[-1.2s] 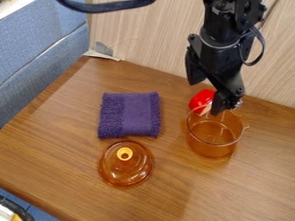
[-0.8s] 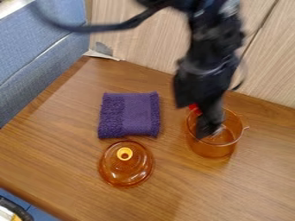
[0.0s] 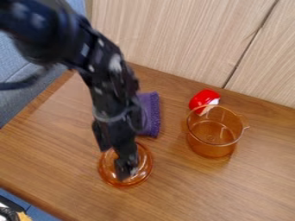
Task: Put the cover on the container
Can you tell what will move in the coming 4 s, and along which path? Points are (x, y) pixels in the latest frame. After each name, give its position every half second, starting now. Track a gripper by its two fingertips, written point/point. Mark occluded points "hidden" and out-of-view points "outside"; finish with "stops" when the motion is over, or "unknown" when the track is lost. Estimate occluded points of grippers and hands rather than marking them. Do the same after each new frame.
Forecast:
amber transparent lid with knob: (126, 163) (130, 160) (132, 161) (128, 166) (147, 147) (206, 112) (218, 114) (218, 119) (219, 120)
black robot gripper: (106, 149)/(121, 179) (117, 150)/(130, 175) (121, 151)/(131, 168) (116, 155)/(125, 171) (134, 136)/(144, 151) (192, 101)/(203, 116) (206, 104)/(217, 117) (208, 109)/(219, 122) (205, 110)/(221, 129)

